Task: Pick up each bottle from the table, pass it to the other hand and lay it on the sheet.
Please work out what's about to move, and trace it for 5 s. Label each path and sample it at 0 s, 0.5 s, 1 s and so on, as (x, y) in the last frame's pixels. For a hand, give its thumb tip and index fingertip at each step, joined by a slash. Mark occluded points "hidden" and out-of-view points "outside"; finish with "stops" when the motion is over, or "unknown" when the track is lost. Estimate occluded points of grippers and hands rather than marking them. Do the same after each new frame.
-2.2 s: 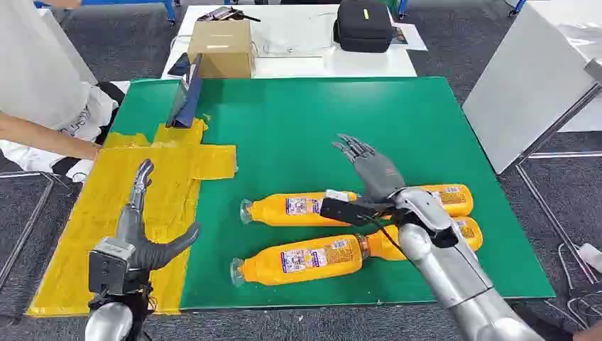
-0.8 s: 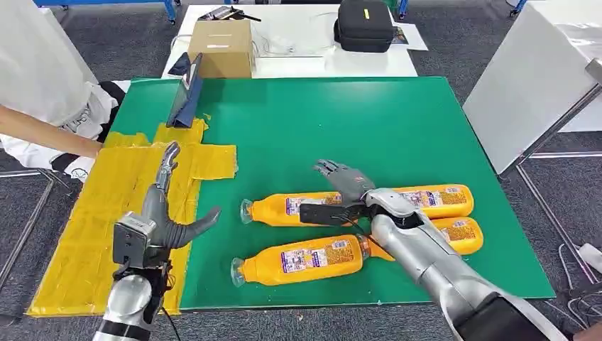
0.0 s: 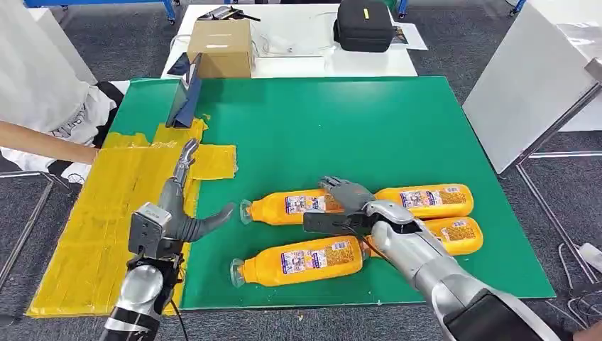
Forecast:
orange detergent bottle: (302, 206) (302, 207) (303, 205) (304, 176) (315, 155) (291, 168) (270, 182) (264, 184) (245, 189) (216, 198) (209, 197)
left robot hand: (233, 204)/(195, 140) (235, 211)/(196, 143) (237, 217)/(199, 148) (246, 221)/(209, 151) (249, 220)/(213, 150) (256, 218)/(220, 154) (263, 219)/(233, 146) (271, 227)/(242, 154) (272, 231)/(251, 161) (266, 229)/(262, 156) (261, 222)/(251, 175)
right robot hand: (329, 220)/(321, 184) (330, 223)/(322, 186) (331, 223)/(328, 187) (325, 209)/(339, 166) (329, 199)/(360, 153) (308, 213)/(335, 165) (292, 227)/(313, 176) (285, 230)/(305, 178) (271, 234)/(287, 179) (252, 242)/(261, 181) (248, 241)/(261, 184)

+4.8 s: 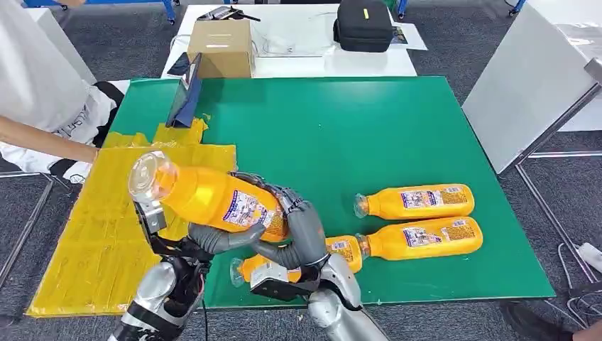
orange detergent bottle: (212, 199) (205, 195) (153, 147) (151, 154) (143, 178) (136, 197) (139, 195) (143, 197) stops
left robot hand: (263, 225)/(254, 176) (258, 219)/(246, 173) (202, 154)/(169, 124) (162, 165)/(149, 133) (142, 189)/(139, 156) (141, 208)/(137, 174) (150, 207)/(139, 167) (164, 210)/(142, 161) (179, 214)/(144, 155) (182, 216)/(143, 151) (189, 219)/(147, 147)
right robot hand: (249, 242)/(262, 185) (245, 240)/(258, 183) (252, 253)/(293, 177) (265, 268)/(305, 184) (268, 276)/(303, 190) (266, 280)/(290, 197) (271, 282)/(282, 206) (291, 284)/(289, 219) (311, 285)/(295, 231) (321, 290)/(304, 236) (327, 290)/(311, 235)
human hand on the left: (99, 149)/(101, 156) (99, 149)/(101, 156) (99, 149)/(101, 156) (98, 149)/(100, 156) (98, 149)/(100, 156) (100, 148)/(101, 156) (101, 143)/(104, 151) (103, 133)/(106, 141) (105, 122)/(109, 130) (101, 120)/(109, 130) (101, 131)/(107, 147)
human hand on the right: outside outside outside outside outside outside (87, 30)/(91, 44) (95, 73)/(96, 86) (102, 116)/(102, 127) (104, 117)/(103, 129) (106, 119)/(104, 132)

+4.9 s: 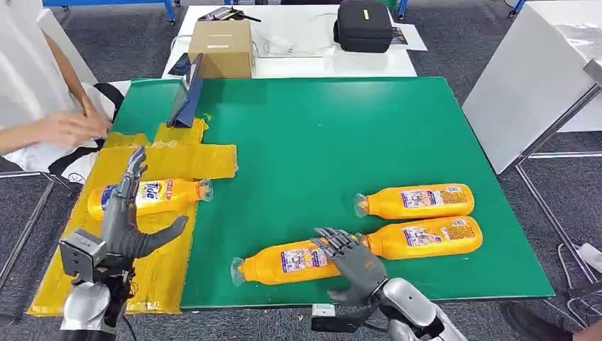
orange detergent bottle: (148, 197) (134, 195) (87, 64) (123, 56) (138, 53) stops
orange detergent bottle: (299, 261) (295, 252) (295, 229) (296, 215) (306, 187) (314, 180) (301, 183) (278, 193) (245, 201) (228, 205) (222, 206)
left robot hand: (185, 219)/(142, 148) (205, 223)/(168, 145) (222, 227)/(187, 146) (239, 234)/(210, 152) (249, 237)/(224, 155) (247, 236)/(225, 157) (245, 239)/(235, 165) (245, 238)/(234, 166) (244, 231)/(237, 155) (245, 230)/(246, 159) (246, 229)/(248, 174)
right robot hand: (328, 294)/(311, 239) (323, 274)/(309, 219) (317, 254)/(309, 215) (316, 248)/(313, 205) (321, 226)/(333, 184) (326, 222)/(346, 179) (315, 228)/(337, 182) (298, 235)/(312, 188) (278, 240)/(279, 191) (266, 239)/(264, 192) (261, 236)/(259, 191)
human hand on the left: (98, 120)/(108, 130) (113, 175)/(102, 213) (119, 89)/(131, 99) (139, 82)/(152, 92) (121, 86)/(132, 96) (96, 138)/(102, 146) stops
human hand on the right: (105, 119)/(104, 131) (110, 122)/(102, 135) (112, 121)/(102, 136) (111, 121)/(101, 136) (108, 113)/(100, 127) (98, 80)/(95, 96) outside outside outside outside outside

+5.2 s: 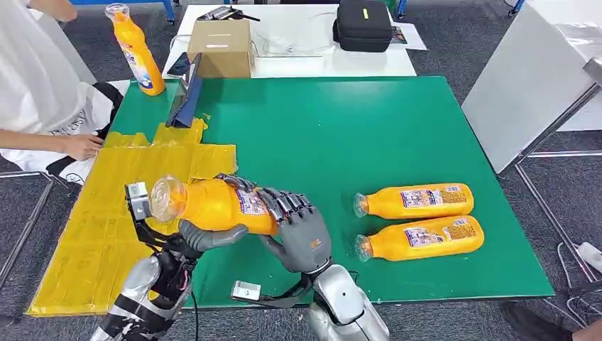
orange detergent bottle: (222, 206) (218, 192) (182, 170) (160, 154) (152, 180) (150, 192) (148, 196) (147, 199) (141, 190) (136, 181) (133, 138)
left robot hand: (246, 228)/(246, 182) (245, 209)/(233, 170) (217, 180)/(188, 146) (177, 170)/(169, 131) (178, 191)/(174, 161) (182, 197)/(174, 165) (200, 190)/(187, 148) (217, 183)/(200, 130) (215, 173)/(180, 109) (212, 163)/(160, 89) (217, 161)/(165, 84)
right robot hand: (261, 235)/(259, 190) (259, 241)/(275, 187) (280, 226)/(334, 168) (311, 209)/(375, 146) (344, 192)/(397, 129) (360, 187)/(399, 125) (369, 189)/(393, 127) (378, 191)/(388, 130) (427, 205)/(429, 152) (476, 219)/(471, 175) (463, 212)/(460, 170)
human hand on the left: (97, 137)/(103, 143) (97, 137)/(103, 143) (97, 137)/(103, 143) (96, 136)/(102, 144) (99, 137)/(105, 143) (101, 136)/(106, 142) (103, 131)/(109, 138) (105, 126)/(111, 135) (107, 144)/(108, 163) (110, 161)/(106, 192) (121, 138)/(125, 162)

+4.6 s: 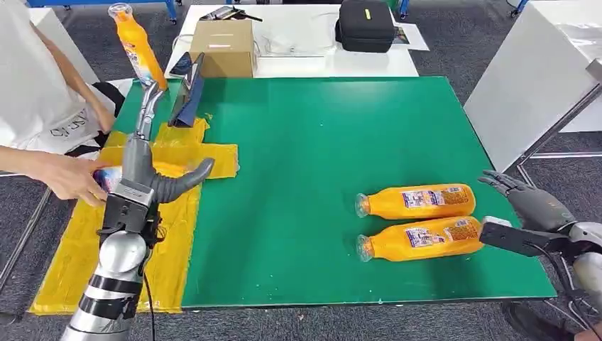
orange detergent bottle: (134, 179) (133, 128) (132, 76) (132, 66) stops
orange detergent bottle: (416, 201) (416, 201) (416, 201) (416, 200) (417, 199) (418, 201) (419, 201) (412, 193) (391, 174) (372, 160) (360, 160)
orange detergent bottle: (422, 238) (423, 239) (424, 239) (425, 241) (426, 244) (429, 254) (429, 253) stops
left robot hand: (212, 161)/(156, 85) (219, 162)/(167, 84) (225, 162)/(178, 83) (227, 161)/(181, 82) (228, 159)/(181, 82) (227, 156)/(181, 79) (230, 158)/(188, 77) (235, 164)/(197, 84) (245, 178)/(209, 100) (251, 187)/(219, 105) (256, 191)/(227, 109)
right robot hand: (485, 222)/(480, 179) (457, 209)/(455, 168) (429, 196)/(431, 157) (419, 200)/(421, 161) (414, 208)/(415, 170) (420, 216)/(417, 182) (423, 217)/(424, 184) (415, 213)/(420, 178) (393, 198)/(402, 159) (378, 189)/(391, 145) (364, 192)/(382, 146)
human hand on the left: (110, 165)/(105, 198) (124, 131)/(129, 153) (138, 98)/(153, 109) (126, 107)/(138, 115) (108, 126)/(113, 134) stops

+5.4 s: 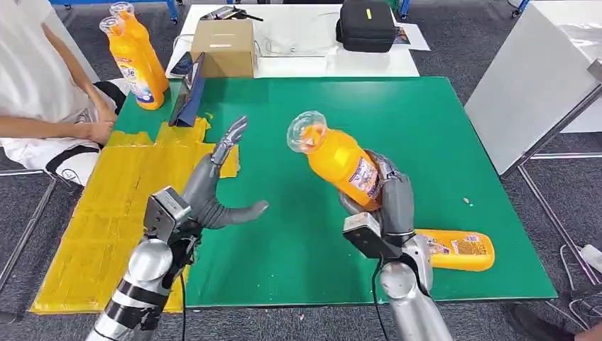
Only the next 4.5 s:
orange detergent bottle: (342, 165) (313, 164) (311, 165) (278, 174) (248, 175) (235, 168) (233, 168) (224, 165) (170, 142) (153, 164)
left robot hand: (266, 203)/(245, 118) (281, 219)/(262, 134) (283, 221)/(263, 136) (284, 217)/(270, 123) (277, 203)/(269, 116) (265, 187)/(260, 124) (264, 186)/(248, 142) (252, 180)/(236, 136) (202, 151)/(175, 116) (187, 174)/(173, 142)
right robot hand: (340, 195)/(367, 152) (313, 198)/(337, 153) (309, 198)/(334, 155) (291, 213)/(302, 158) (266, 216)/(272, 158) (249, 206)/(260, 156) (247, 207)/(259, 157) (254, 211)/(276, 156) (290, 219)/(341, 147) (324, 209)/(385, 134)

